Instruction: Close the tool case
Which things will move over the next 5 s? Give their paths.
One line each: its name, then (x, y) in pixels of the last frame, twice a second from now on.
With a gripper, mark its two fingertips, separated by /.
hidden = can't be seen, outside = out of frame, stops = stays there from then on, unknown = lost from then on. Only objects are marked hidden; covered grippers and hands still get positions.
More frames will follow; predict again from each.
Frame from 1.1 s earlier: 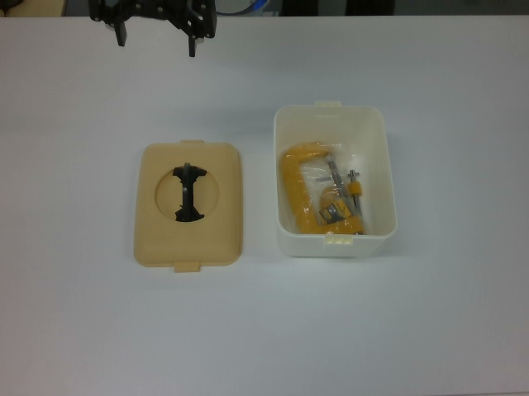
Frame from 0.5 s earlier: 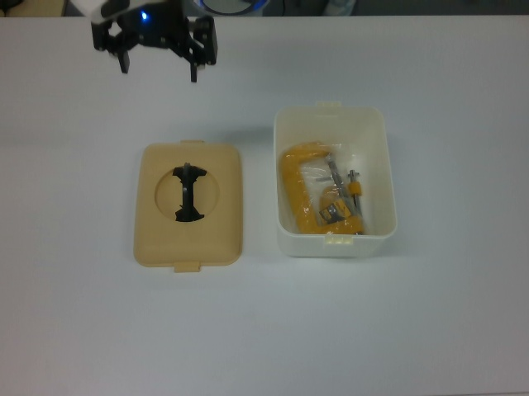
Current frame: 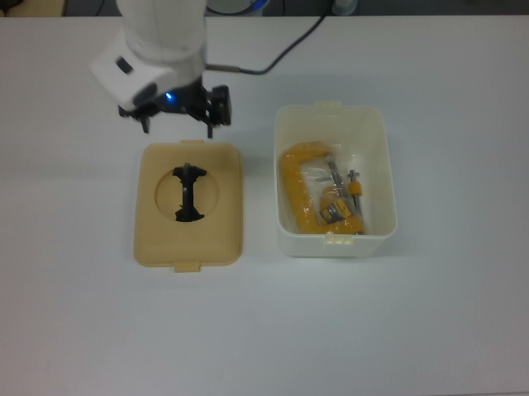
tan lid with black handle: (188, 204) (188, 204) (188, 204) (190, 204) (190, 204) (169, 195) (164, 166) (195, 155) (249, 152) (302, 148) (327, 158)
gripper: (150, 129)/(208, 134) (164, 164)/(218, 167) (170, 187)/(221, 190) (184, 191)/(216, 193) (188, 192)/(193, 193) (163, 184)/(170, 185) (155, 141)/(161, 142) (190, 134)/(197, 135) (244, 131)/(252, 131) (304, 127)/(311, 127) (325, 140)/(332, 140)

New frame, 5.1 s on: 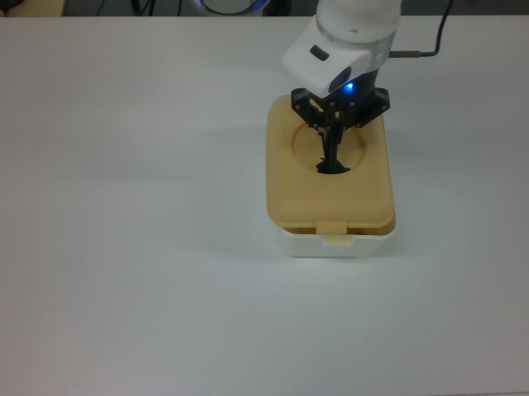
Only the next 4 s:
tan lid with black handle: (330, 160) (352, 157) (347, 160) stops
gripper: (328, 140)/(335, 140) (353, 134)/(364, 134) (331, 132)/(377, 133) (287, 115)/(348, 119) (212, 72)/(274, 78) (148, 58)/(211, 68) (123, 52)/(187, 64) stops

